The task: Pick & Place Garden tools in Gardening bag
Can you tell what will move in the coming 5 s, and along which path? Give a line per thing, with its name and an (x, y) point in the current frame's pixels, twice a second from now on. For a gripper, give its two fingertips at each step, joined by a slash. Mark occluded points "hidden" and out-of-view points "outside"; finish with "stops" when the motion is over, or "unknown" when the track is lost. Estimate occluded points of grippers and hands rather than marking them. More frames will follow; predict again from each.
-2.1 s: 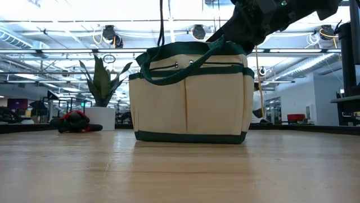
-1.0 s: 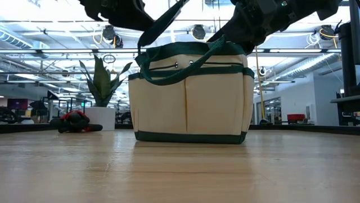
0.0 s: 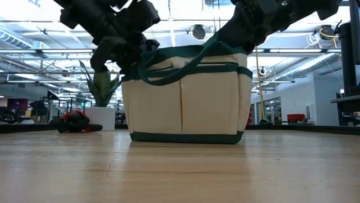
robot's left gripper: (168, 84)/(166, 86) (160, 97)/(158, 98) (157, 99)/(155, 100) (161, 97)/(156, 99) (170, 85)/(165, 85) (169, 54)/(165, 54) (155, 30)/(154, 29) (132, 47)/(132, 47) (122, 59)/(124, 60) (120, 60)/(122, 61) (132, 60)/(133, 61)
robot's right gripper: (208, 46)/(210, 52) (209, 43)/(209, 51) (210, 41)/(209, 50) (211, 42)/(209, 51) (211, 42)/(209, 51) (216, 47)/(214, 56) (214, 34)/(211, 43) (202, 25)/(203, 34) (183, 28)/(187, 35) (181, 54)/(185, 58) (182, 61)/(186, 64)

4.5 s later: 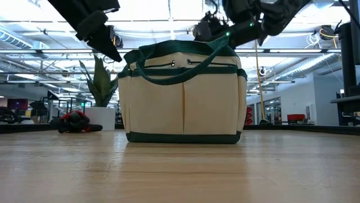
green spray bottle: hidden hidden hidden hidden hidden hidden hidden (160, 68) (168, 53) (182, 39) (194, 38)
robot's left gripper: (120, 60)/(122, 61) (132, 60)/(133, 61) (156, 58)/(155, 60) (160, 74)/(159, 77) (154, 86)/(152, 88) (152, 93)/(151, 94) (155, 83)/(154, 83) (156, 51)/(155, 51) (158, 37)/(156, 37) (165, 21)/(163, 20) (172, 19)/(171, 19)
robot's right gripper: (181, 54)/(185, 58) (182, 61)/(186, 64) (179, 58)/(183, 62) (178, 56)/(181, 61) (178, 56)/(181, 61) (178, 56)/(181, 61) (178, 56)/(182, 61) (178, 57)/(182, 61) (184, 54)/(186, 60) (182, 21)/(185, 26) (178, 3)/(180, 9)

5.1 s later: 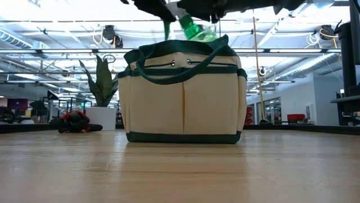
green spray bottle: (196, 37) (195, 38) (193, 39) (192, 40) (195, 48) (204, 44) (203, 22) (195, 8) (199, 20) (215, 29) (204, 30)
robot's left gripper: (175, 19)/(174, 20) (175, 20)/(174, 20) (175, 21)/(173, 22) (174, 22)/(173, 22) (175, 22)/(172, 23) (163, 27)/(162, 30) (146, 19)/(146, 20) (139, 19)/(141, 18) (138, 21)/(139, 19) (140, 19)/(141, 16) (143, 16)/(145, 13)
robot's right gripper: (178, 5)/(180, 10) (178, 4)/(179, 7) (179, 6)/(179, 7) (179, 9)/(180, 10) (180, 14)/(180, 16) (188, 18)/(189, 19) outside outside outside outside outside

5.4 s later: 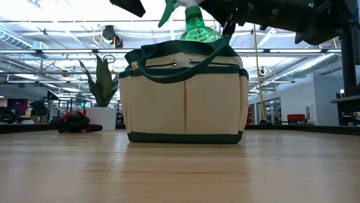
beige and green gardening bag: (184, 92) (188, 92) (190, 92) stops
green spray bottle: (200, 39) (209, 54) (209, 67) (207, 77) hidden hidden hidden hidden hidden hidden hidden
robot's left gripper: (142, 17)/(144, 14) (142, 17)/(144, 14) (142, 17)/(144, 14) (142, 17)/(144, 14) (142, 17)/(144, 14) (134, 24)/(135, 22) (109, 53)/(111, 53) (78, 87)/(86, 91) (62, 100)/(76, 103) (64, 111)/(78, 113) (59, 124)/(73, 125)
robot's right gripper: outside (210, 8)/(210, 11) (206, 30)/(207, 33) (207, 42)/(208, 45) (215, 48)/(217, 52) (217, 46)/(221, 54) (219, 36)/(223, 46) (227, 33)/(228, 44) stops

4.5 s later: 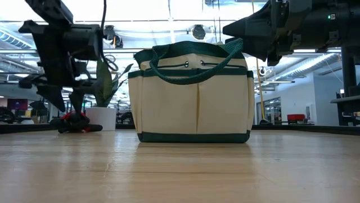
red and black gardening gloves: (75, 122) (77, 122) (79, 122) (92, 116) (120, 78) (132, 58) (139, 43) (147, 30) (157, 19) (168, 8) (165, 12)
robot's left gripper: (64, 111)/(78, 113) (59, 124)/(73, 125) (79, 124)/(80, 124) (93, 120)/(93, 120) (124, 77)/(124, 77) (137, 32)/(137, 32) (138, 30)/(138, 30) (140, 31)/(140, 31) (147, 24)/(148, 23) outside outside
robot's right gripper: (226, 34)/(228, 45) (226, 34)/(228, 44) (226, 34)/(228, 44) (226, 34)/(228, 44) (226, 34)/(228, 44) (226, 34)/(228, 44) (226, 34)/(228, 44) (226, 34)/(228, 44) (226, 34)/(228, 44) (225, 34)/(227, 45) (219, 41)/(223, 51)

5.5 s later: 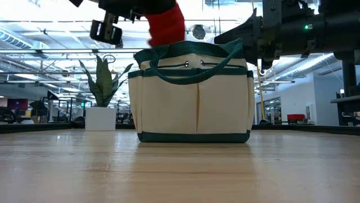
red and black gardening gloves: (163, 15) (169, 32) (171, 34) (172, 35) (172, 39) (174, 44) (176, 48) (179, 51) (184, 51) (188, 50) (191, 52)
robot's left gripper: outside (164, 37)/(165, 35) (169, 40)/(170, 37) (168, 44)/(171, 36) (174, 32)/(177, 23) (169, 27)/(170, 17) (168, 31)/(168, 22) (164, 61)/(162, 57) (169, 52)/(166, 52) (172, 45)/(169, 44) (190, 48)/(186, 48)
robot's right gripper: (217, 43)/(222, 52) (217, 44)/(222, 52) (214, 28)/(217, 37) (173, 25)/(178, 29) (174, 34)/(178, 36) (178, 38)/(179, 39) (184, 61)/(185, 62) (185, 63)/(187, 65) (189, 40)/(193, 46) (198, 45)/(201, 50) (207, 63)/(210, 66)

